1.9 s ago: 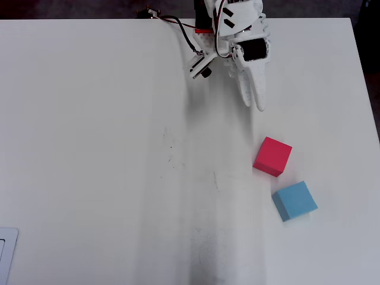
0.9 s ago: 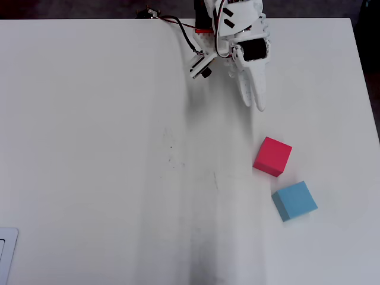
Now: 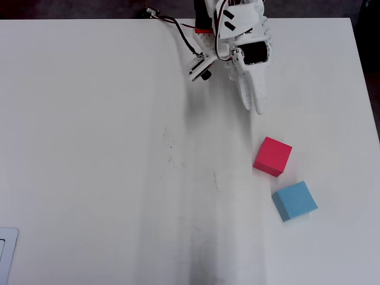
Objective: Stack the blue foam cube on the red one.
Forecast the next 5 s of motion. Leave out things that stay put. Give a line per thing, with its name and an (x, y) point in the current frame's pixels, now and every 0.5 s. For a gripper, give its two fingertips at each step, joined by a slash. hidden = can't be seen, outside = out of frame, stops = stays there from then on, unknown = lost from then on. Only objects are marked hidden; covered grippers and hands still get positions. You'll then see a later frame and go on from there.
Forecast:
blue foam cube: (294, 201) (294, 201) (294, 201) (294, 201) (295, 202) (295, 203) (301, 196) (296, 161) (274, 143) (268, 149) (267, 152)
gripper: (253, 107)/(254, 108) (268, 130)/(272, 137) (291, 162)/(298, 179) (290, 178)/(296, 198) (289, 181)/(295, 199) (290, 187)/(293, 197) (294, 185)/(296, 193) (283, 141)/(285, 149) (265, 127)/(266, 134) (262, 139)/(262, 146) (265, 137)/(266, 145)

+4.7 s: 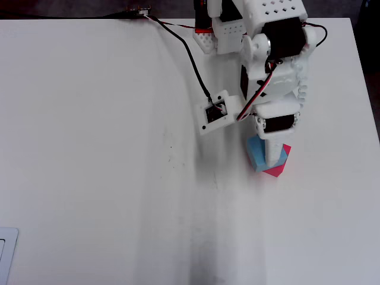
gripper: (264, 139)/(265, 146) (266, 135)/(266, 145) (270, 124)/(271, 137) (270, 108)/(271, 118) (255, 96)/(255, 98) (248, 102)/(248, 103) (244, 105)/(244, 105) stops

